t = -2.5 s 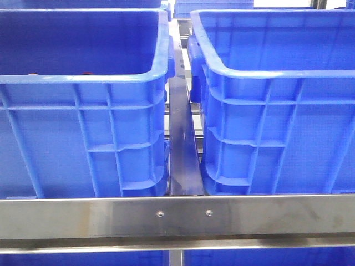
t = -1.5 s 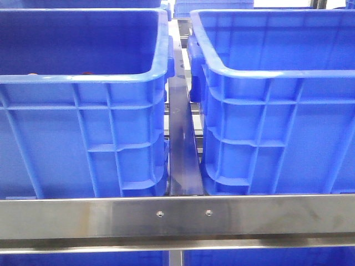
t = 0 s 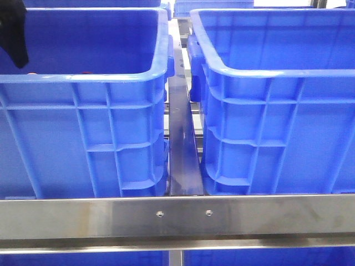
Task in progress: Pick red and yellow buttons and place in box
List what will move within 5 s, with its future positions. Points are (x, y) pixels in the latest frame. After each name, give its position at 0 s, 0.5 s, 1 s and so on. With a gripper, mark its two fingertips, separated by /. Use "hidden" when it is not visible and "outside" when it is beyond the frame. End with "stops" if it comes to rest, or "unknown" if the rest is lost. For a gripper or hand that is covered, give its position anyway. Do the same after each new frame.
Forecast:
yellow push button: (23, 91) hidden hidden hidden (24, 89) (25, 74) (41, 35) (103, 23) (165, 10) (185, 7) (185, 7)
left gripper: (0, 66)/(22, 67) (0, 81)/(29, 81) (0, 95)/(37, 95) (1, 101)/(37, 100) (8, 101)/(23, 99) (8, 86)/(24, 83) (22, 51)/(37, 40) (79, 40)/(94, 29) (136, 29)/(151, 18) (154, 28)/(169, 15) (154, 28)/(169, 15)

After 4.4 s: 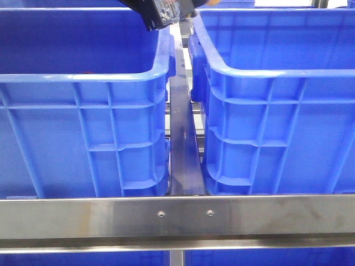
yellow push button: (185, 7) (185, 7) (185, 7) (185, 7) (185, 7) (185, 7) (184, 6) (183, 4) (271, 12) (296, 19) (296, 38)
left gripper: (154, 28)/(169, 15) (154, 28)/(169, 15) (154, 28)/(169, 15) (154, 28)/(169, 15) (154, 28)/(169, 15) (154, 28)/(169, 15) (150, 26)/(168, 12) (133, 17)/(160, 0) (132, 12)/(161, 0) stops
right gripper: outside outside outside (280, 12)/(280, 0) (231, 23)/(229, 0) (195, 28)/(192, 0) (192, 13)/(191, 0) (194, 9)/(192, 0) (282, 11)/(280, 0) (296, 5)/(308, 2) (290, 19)/(308, 20)

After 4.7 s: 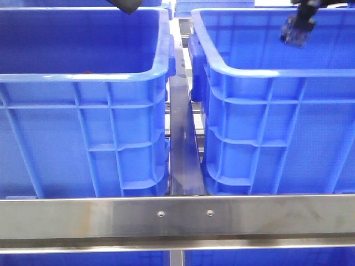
yellow push button: (300, 22) (294, 48) (287, 73) (285, 84) stops
left gripper: (132, 11)/(161, 0) (132, 11)/(161, 0) (132, 11)/(161, 0) (132, 11)/(161, 0) (132, 11)/(161, 0) (132, 11)/(161, 0) (131, 11)/(160, 0) (111, 21)/(144, 9) (91, 31)/(127, 18) (35, 46)/(85, 47) (40, 93)/(88, 95)
right gripper: (295, 2)/(313, 3) (287, 30)/(305, 31) (278, 58)/(296, 59) (272, 64)/(299, 66) (276, 40)/(311, 40) (308, 17)/(343, 11) outside outside outside outside outside

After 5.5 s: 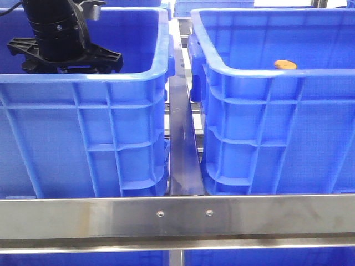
red push button: hidden hidden (78, 55) (128, 18) (175, 0) hidden hidden hidden hidden hidden hidden
left gripper: (50, 108)/(98, 110) (64, 108)/(84, 107) (65, 73)/(79, 65) (114, 36)/(129, 24) (164, 8)/(178, 0) outside outside outside outside outside outside

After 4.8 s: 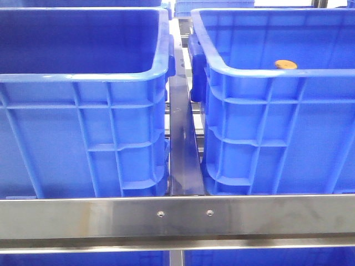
red push button: hidden hidden hidden hidden hidden hidden (340, 5) (344, 30) (340, 67) (338, 84) (338, 84)
right gripper: outside outside outside outside outside outside outside (336, 12)/(354, 14) (329, 51)/(349, 54) (327, 59)/(349, 62) (329, 40)/(352, 42)

